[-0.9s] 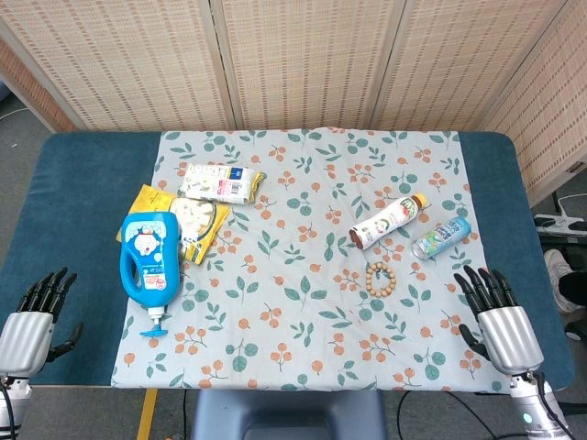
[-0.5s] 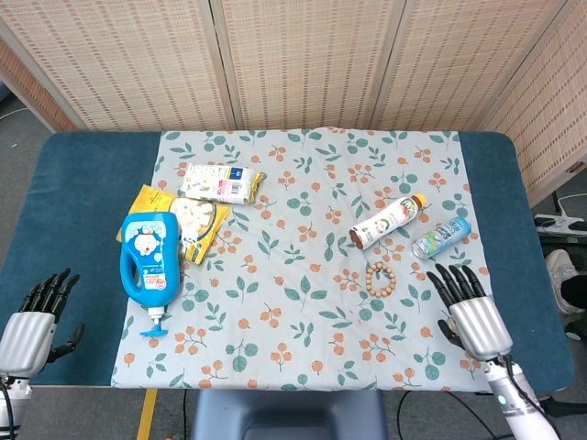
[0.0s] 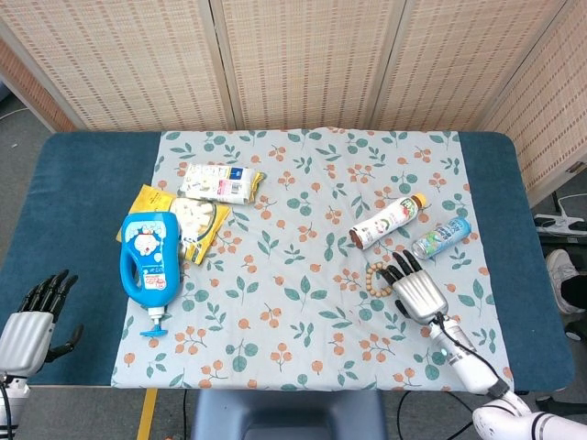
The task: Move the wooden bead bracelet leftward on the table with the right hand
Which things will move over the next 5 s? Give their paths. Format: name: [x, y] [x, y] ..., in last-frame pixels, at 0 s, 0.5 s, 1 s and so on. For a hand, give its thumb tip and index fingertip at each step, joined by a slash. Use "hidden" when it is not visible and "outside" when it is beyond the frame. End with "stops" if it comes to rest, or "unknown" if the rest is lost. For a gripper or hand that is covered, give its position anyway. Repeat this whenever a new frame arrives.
wooden bead bracelet: [381, 280] [381, 280] [385, 285] [371, 297] [351, 288] [343, 298] [344, 314] [337, 320] [336, 322] [335, 323] [332, 325]
right hand: [397, 302]/[380, 270] [391, 302]/[379, 278] [385, 301]/[377, 284] [366, 301]/[367, 293] [343, 293]/[351, 284] [334, 303]/[345, 290] [335, 316]/[341, 303] [335, 322]/[334, 310] [343, 315]/[330, 315] [334, 320]/[324, 316] [328, 321]/[321, 318]

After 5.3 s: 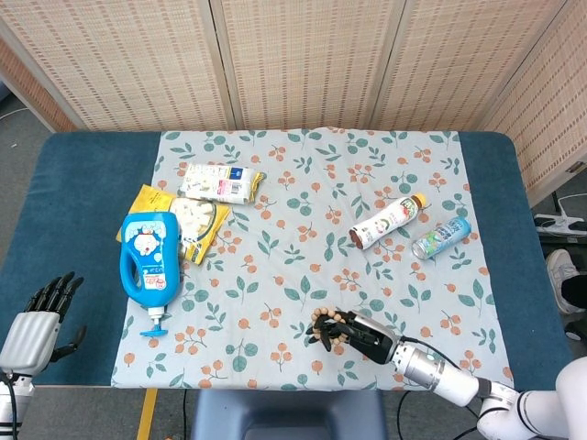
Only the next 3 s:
wooden bead bracelet: [330, 326] [329, 329] [333, 323] [345, 303] [369, 283] [387, 277] [387, 280]
right hand: [325, 322]/[319, 320] [324, 330]/[318, 325] [329, 327]/[321, 320] [351, 318]/[338, 302] [375, 299]/[360, 279] [398, 297]/[376, 267] [403, 301]/[374, 262]

